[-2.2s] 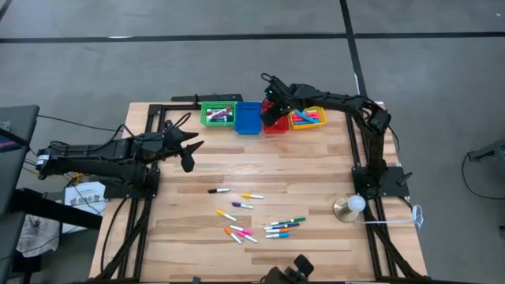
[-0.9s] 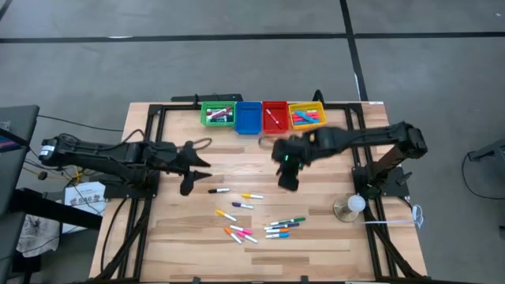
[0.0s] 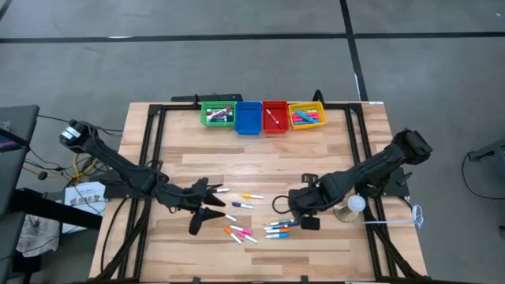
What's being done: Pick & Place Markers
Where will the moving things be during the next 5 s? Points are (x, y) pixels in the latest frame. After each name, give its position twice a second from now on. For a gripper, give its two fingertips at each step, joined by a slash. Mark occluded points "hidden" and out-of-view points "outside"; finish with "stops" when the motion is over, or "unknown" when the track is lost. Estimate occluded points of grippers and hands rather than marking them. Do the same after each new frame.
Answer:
thin green-capped marker: (288, 221) (288, 221) (288, 221) (288, 221) (285, 213) (276, 192) (262, 136) (273, 115) hidden hidden (274, 118)
robot's left gripper: (226, 206)/(225, 215) (228, 210)/(227, 218) (228, 209)/(227, 218) (228, 210)/(227, 218) (228, 209)/(227, 218) (227, 209)/(225, 217) (218, 194)/(216, 204) (218, 187)/(217, 197) (219, 183)/(218, 193) (219, 183)/(218, 193) (225, 190)/(225, 199)
robot's right gripper: (301, 207)/(301, 202) (301, 218)/(301, 214) (300, 222)/(299, 218) (302, 219)/(301, 215) (299, 212)/(299, 211) (285, 203)/(285, 203) (271, 148)/(272, 147) (281, 123)/(282, 123) (281, 125)/(283, 124) (273, 125)/(274, 124) (272, 164)/(272, 163)

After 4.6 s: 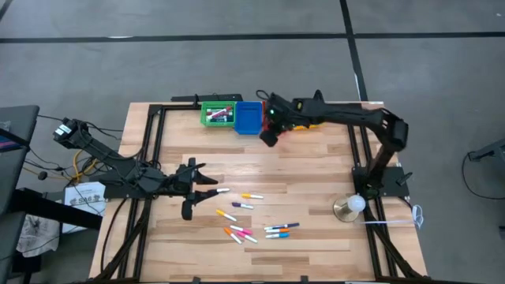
thin dark blue marker: (282, 226) (282, 226) (282, 226) (282, 226) (283, 226) (285, 226) (275, 195) (261, 136) (267, 108) hidden hidden
orange-capped marker: (278, 230) (278, 230) (278, 230) (278, 230) (278, 235) (279, 241) stops
light-blue-capped marker: (277, 236) (277, 236) (277, 236) (277, 236) (277, 240) (277, 246) stops
robot's left gripper: (219, 183)/(219, 193) (227, 192)/(227, 201) (235, 204)/(235, 212) (235, 205)/(235, 213) (235, 205)/(235, 214) (234, 211)/(233, 219) (232, 217)/(231, 225) (217, 193)/(215, 202) (213, 175)/(213, 185) stops
robot's right gripper: (269, 128)/(270, 127) (277, 178)/(277, 176) (293, 223)/(293, 217) (294, 231)/(293, 221) (293, 227)/(293, 224) (297, 219)/(297, 219) (279, 203)/(279, 202) (265, 147)/(266, 147) (271, 115)/(272, 115) (277, 123)/(279, 122) (280, 127)/(284, 125)

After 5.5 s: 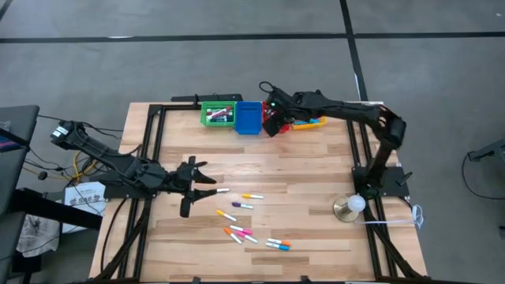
robot's left gripper: (217, 183)/(217, 192) (220, 185)/(219, 194) (212, 205)/(208, 214) (210, 196)/(208, 206) (222, 204)/(221, 213) (228, 200)/(230, 208) (222, 194)/(224, 201) (220, 192)/(222, 200) (217, 190)/(218, 198) (217, 184)/(218, 191) (216, 188)/(216, 195)
robot's right gripper: (275, 120)/(279, 116) (270, 114)/(274, 110) (268, 153)/(269, 147) (272, 162)/(272, 155) (285, 195)/(283, 188) (298, 213)/(297, 205) (300, 215)/(298, 207) (291, 193)/(291, 186) (285, 180)/(285, 173) stops

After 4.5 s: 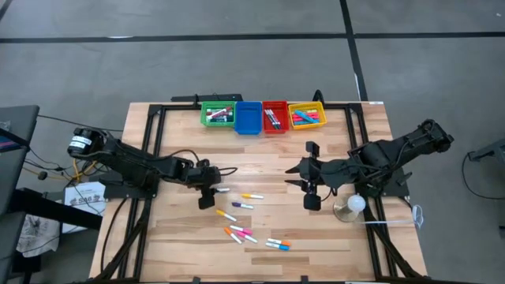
black-capped marker: (219, 190) (219, 190) (223, 169) (230, 134) (245, 110) (244, 110) (252, 125) stops
robot's left gripper: (217, 184)/(218, 191) (216, 188)/(216, 195) (219, 189)/(219, 191) (231, 135)/(232, 136) (245, 112)/(246, 113) (244, 110)/(246, 111) (245, 111)/(249, 115) (231, 134)/(231, 140) (215, 198)/(213, 205) (215, 201)/(214, 209) (215, 202)/(213, 210)
robot's right gripper: (285, 181)/(286, 174) (285, 181)/(285, 174) (282, 181)/(282, 174) (279, 177)/(280, 170) (277, 145)/(280, 139) (276, 137)/(280, 131) (276, 141)/(278, 135) (261, 178)/(263, 172) (254, 203)/(255, 196) (249, 200)/(252, 191) (252, 199)/(253, 191)

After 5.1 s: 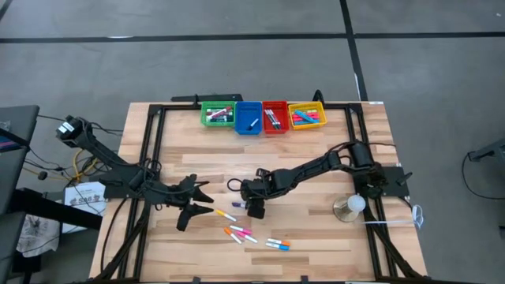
yellow-capped marker: hidden hidden (250, 149) (246, 116) (245, 116) (245, 122) stops
purple-capped marker: (242, 205) (242, 205) (242, 205) (242, 205) (242, 205) (242, 205) (242, 205) (242, 205) (242, 205) (242, 204) (241, 167)
robot's left gripper: (214, 202)/(213, 210) (215, 198)/(215, 205) (217, 183)/(218, 190) (219, 167)/(222, 173) (219, 161)/(222, 167) (222, 168)/(224, 175) (229, 185)/(229, 191) (236, 196)/(233, 203) (242, 199)/(240, 206) (242, 204)/(241, 208) (246, 190)/(246, 192)
robot's right gripper: (253, 199)/(254, 191) (256, 192)/(256, 191) (247, 147)/(248, 146) (244, 114)/(244, 113) (246, 113)/(249, 110) (248, 118)/(251, 113) (268, 146)/(269, 138) (273, 169)/(274, 162) (271, 167)/(272, 159) (270, 168)/(271, 160) (270, 171)/(271, 163)

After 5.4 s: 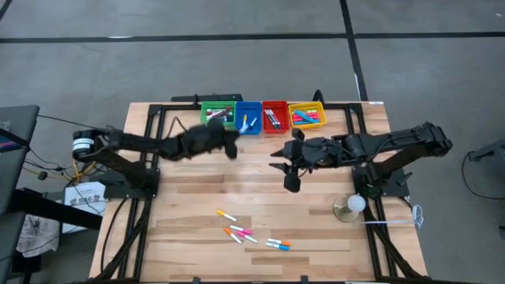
purple-capped marker: (240, 133) (246, 112) (244, 112) (247, 118) stops
yellow-capped marker: (226, 215) (226, 215) (226, 215) (226, 215) (226, 215) (226, 215) (226, 215) (226, 215) (226, 214) (229, 192) (233, 165)
robot's left gripper: (241, 132)/(242, 134) (246, 112)/(248, 113) (243, 111)/(247, 113) (250, 125)/(252, 131) (228, 171)/(226, 179) (220, 199)/(218, 207) (225, 209)/(223, 215) (226, 212)/(224, 218) (225, 215)/(224, 219) (231, 195)/(231, 198) (234, 149)/(235, 151)
robot's right gripper: (269, 164)/(270, 156) (271, 134)/(274, 127) (274, 131)/(276, 124) (276, 136)/(278, 130) (275, 162)/(276, 155) (273, 191)/(274, 183) (272, 197)/(273, 190) (272, 195)/(273, 188) (272, 194)/(273, 187) (272, 194)/(273, 187) (270, 184)/(271, 177)

